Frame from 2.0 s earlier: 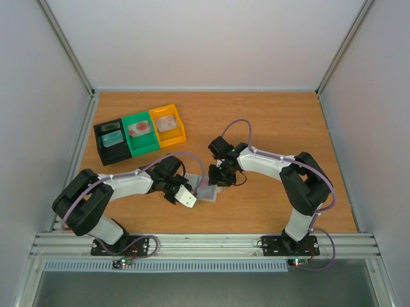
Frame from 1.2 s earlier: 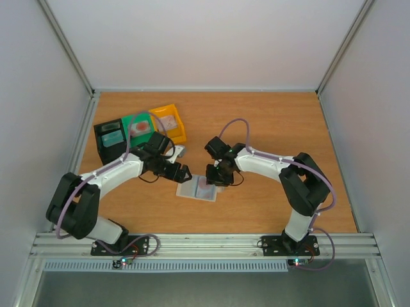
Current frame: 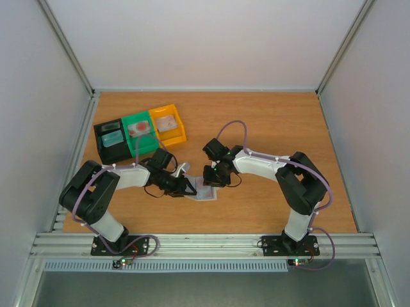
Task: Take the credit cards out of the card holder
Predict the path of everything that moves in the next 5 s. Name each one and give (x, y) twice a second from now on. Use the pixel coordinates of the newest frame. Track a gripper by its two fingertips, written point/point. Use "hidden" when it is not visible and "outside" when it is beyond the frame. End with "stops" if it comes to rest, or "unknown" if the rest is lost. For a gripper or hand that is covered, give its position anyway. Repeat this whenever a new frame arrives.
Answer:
robot's right gripper: (204, 186)/(210, 184) (203, 182)/(208, 180) (201, 184)/(204, 183) (204, 184)/(209, 182) (203, 182)/(211, 179) (204, 186)/(215, 182) (203, 185)/(208, 184) (194, 184)/(199, 182) (198, 182)/(201, 181) (205, 182)/(205, 181) (199, 184)/(202, 183)

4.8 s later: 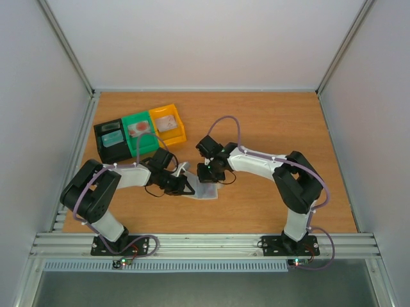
red and white credit card: (206, 185) (207, 185) (206, 184) (204, 182) (201, 182) (197, 182) (194, 182) (192, 183) (191, 187) (193, 185) (190, 186)
robot's left gripper: (195, 193)/(195, 193) (196, 193)/(196, 193) (195, 192)/(195, 192) (195, 192)/(195, 192) (196, 191)/(196, 191) (196, 191)/(196, 191) (196, 191)/(196, 191) (194, 193)/(195, 193) (184, 182)/(190, 181) (186, 182)/(188, 181) (185, 185)/(185, 185)
robot's right gripper: (200, 182)/(202, 181) (199, 182)/(205, 180) (204, 186)/(208, 185) (207, 187)/(207, 187) (192, 181)/(196, 179) (209, 182)/(215, 180) (194, 181)/(205, 175) (193, 185)/(199, 181) stops

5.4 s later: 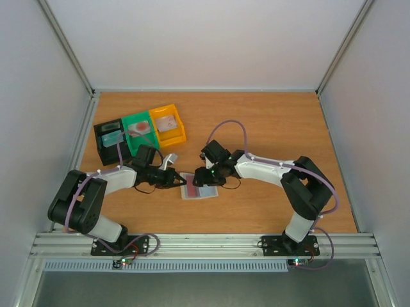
card holder with clear sleeves: (199, 185) (200, 183) (202, 182) (205, 182) (205, 182) (201, 183) (197, 183) (197, 184) (199, 183) (203, 179) (201, 171)
red and white credit card: (192, 185) (193, 184) (195, 183) (198, 183) (199, 182) (198, 181) (199, 181) (202, 183) (204, 183) (204, 177) (202, 171)
robot's left gripper: (187, 183)/(187, 183) (189, 181)/(189, 181) (189, 181)/(190, 181) (189, 181)/(190, 181) (193, 183)/(196, 183) (189, 185)/(193, 186) (191, 185)/(191, 185) (192, 185)/(192, 185) (179, 175)/(187, 176) (193, 169)/(195, 170) (194, 173)/(196, 174)
robot's right gripper: (194, 187)/(205, 181) (188, 190)/(198, 183) (190, 188)/(196, 184) (194, 186)/(197, 185) (196, 185)/(196, 185) (197, 182)/(197, 182) (202, 183)/(203, 183) (202, 185)/(206, 184) (204, 185)/(204, 185) (204, 177)/(204, 177) (201, 173)/(201, 173)

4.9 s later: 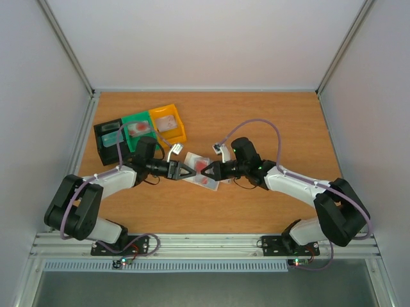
card holder with clear sleeves: (202, 171) (199, 170) (198, 170) (197, 171) (198, 173) (200, 179) (205, 187) stops
red and white credit card: (202, 171) (200, 170) (198, 170) (197, 171) (197, 172) (194, 174) (185, 171) (182, 165) (180, 160) (183, 165) (210, 134)
robot's left gripper: (194, 174)/(196, 174) (198, 173)/(198, 173) (196, 174)/(196, 174) (194, 173)/(194, 173) (193, 174)/(193, 174) (192, 176)/(192, 176) (182, 169)/(182, 169) (177, 146)/(177, 146) (176, 163)/(176, 163) (179, 167)/(179, 167) (173, 143)/(179, 151)
robot's right gripper: (201, 173)/(201, 173) (199, 172)/(199, 172) (199, 172)/(199, 172) (199, 172)/(199, 172) (199, 174)/(200, 172) (203, 179)/(204, 178) (206, 185)/(209, 183) (216, 168)/(232, 156) (188, 173)/(191, 149) (186, 163)/(186, 162) (215, 131)/(215, 131)

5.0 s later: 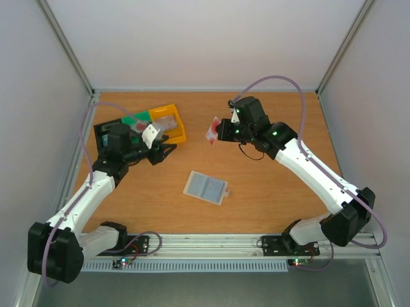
red and white credit card: (213, 130) (205, 117) (202, 115) (200, 118) (201, 128) (204, 139) (203, 144) (201, 156) (200, 162) (199, 162) hidden
robot's left gripper: (171, 138)/(177, 147) (196, 128)/(200, 147) (199, 115)/(201, 126) (198, 117)/(198, 117) (194, 137)/(194, 137) (197, 144)/(197, 144) (197, 148)/(197, 148) (196, 151)/(196, 162) (196, 165)/(195, 173) (196, 166)/(196, 166) (157, 137)/(157, 137)
robot's right gripper: (216, 129)/(216, 129) (208, 116)/(208, 116) (204, 115)/(204, 115) (204, 116)/(204, 116) (212, 145)/(230, 123) (210, 162)/(213, 137) (208, 146)/(208, 146) (207, 155)/(207, 155) (205, 162)/(205, 162) (204, 165)/(204, 161) (220, 159)/(231, 133)

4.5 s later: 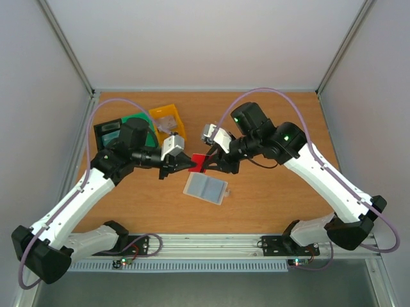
red and white credit card: (199, 162) hidden hidden hidden hidden (139, 129) (139, 129) hidden hidden hidden (139, 127)
robot's left gripper: (196, 164)/(196, 164) (154, 136)/(154, 136) (140, 121)/(140, 121) (137, 124)/(137, 124) (138, 123)/(138, 123) (142, 119)/(147, 139) (149, 119)/(151, 126) (147, 137)/(148, 139) (146, 134)/(147, 137) (148, 133)/(149, 137) (149, 122)/(153, 137)
robot's right gripper: (205, 167)/(204, 158) (220, 160)/(231, 133) (221, 161)/(232, 136) (219, 161)/(229, 137) (219, 161)/(229, 136) (218, 162)/(228, 137) (219, 162)/(231, 138) (220, 163)/(232, 139) (219, 162)/(231, 139) (219, 162)/(231, 139) (220, 167)/(233, 153)

